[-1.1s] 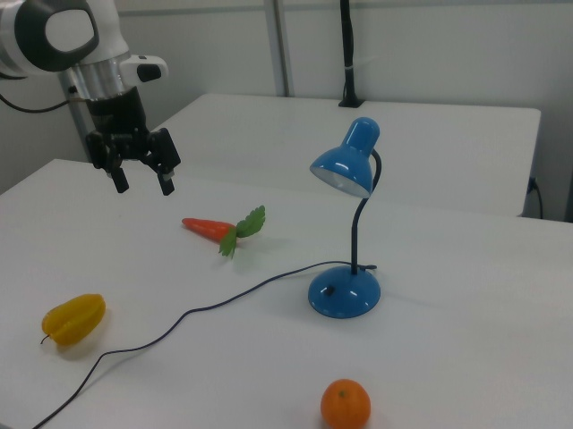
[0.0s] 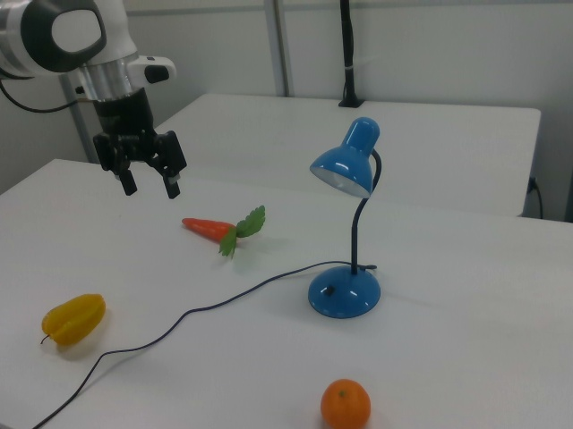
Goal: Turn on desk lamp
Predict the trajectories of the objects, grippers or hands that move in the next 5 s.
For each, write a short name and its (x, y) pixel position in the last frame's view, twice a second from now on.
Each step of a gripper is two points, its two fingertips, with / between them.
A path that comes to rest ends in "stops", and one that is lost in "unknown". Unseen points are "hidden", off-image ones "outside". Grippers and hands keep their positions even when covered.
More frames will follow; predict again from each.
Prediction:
black two-finger gripper: (131, 193)/(174, 197) (148, 203)/(176, 204) (165, 213)/(177, 212) (203, 235)/(209, 233) (248, 257)/(253, 255) (286, 272)/(291, 270) (320, 286)/(324, 283) (329, 289)/(333, 286) (330, 289)/(335, 286) (331, 289)/(336, 286) (319, 283)/(324, 280)

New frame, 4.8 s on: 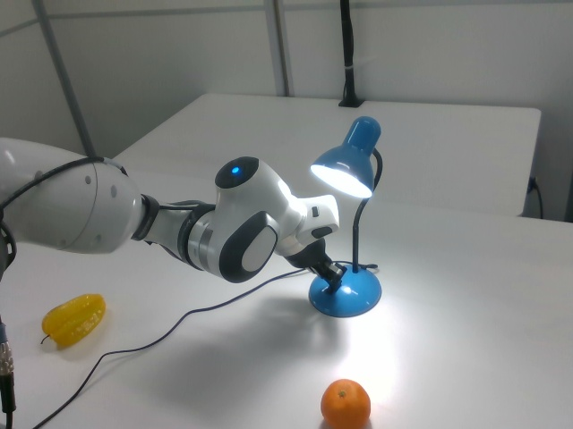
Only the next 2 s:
black two-finger gripper: (332, 289)/(337, 286) (294, 272)/(299, 270) (257, 256)/(261, 254) (206, 229)/(226, 229) (155, 202)/(190, 205)

